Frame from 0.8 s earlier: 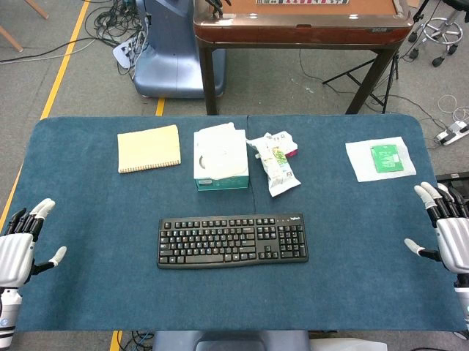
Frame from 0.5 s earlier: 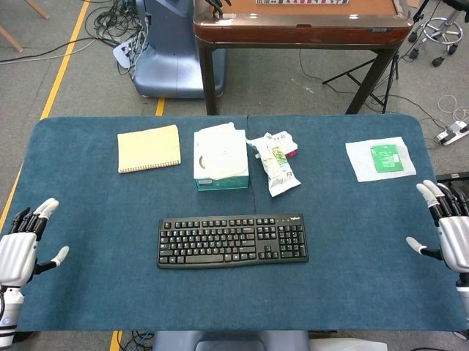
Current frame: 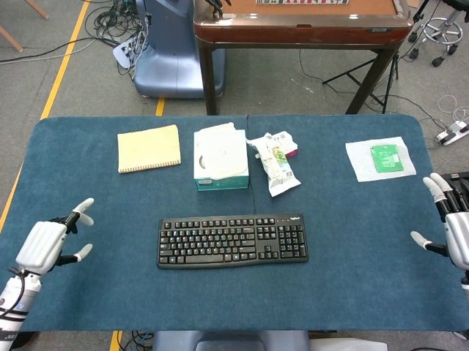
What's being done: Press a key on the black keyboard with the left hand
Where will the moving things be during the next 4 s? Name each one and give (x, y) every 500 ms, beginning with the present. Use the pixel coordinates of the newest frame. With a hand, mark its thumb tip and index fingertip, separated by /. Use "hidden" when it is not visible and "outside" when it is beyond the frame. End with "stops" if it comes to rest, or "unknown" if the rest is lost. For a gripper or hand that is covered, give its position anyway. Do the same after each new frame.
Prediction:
left robot hand: (91, 245)/(92, 200) (125, 253)/(139, 226) (155, 259)/(178, 248) (162, 261)/(184, 250) (164, 262)/(185, 252) (164, 261)/(185, 249) (151, 247)/(167, 226) (117, 229)/(119, 193) (75, 238)/(62, 200)
right robot hand: (412, 233)/(424, 178) (409, 233)/(420, 180) (407, 234)/(418, 181) (409, 236)/(420, 183) (411, 237)/(422, 184) (412, 238)/(424, 184) (412, 237)/(425, 184) (410, 237)/(421, 183) (404, 235)/(413, 183)

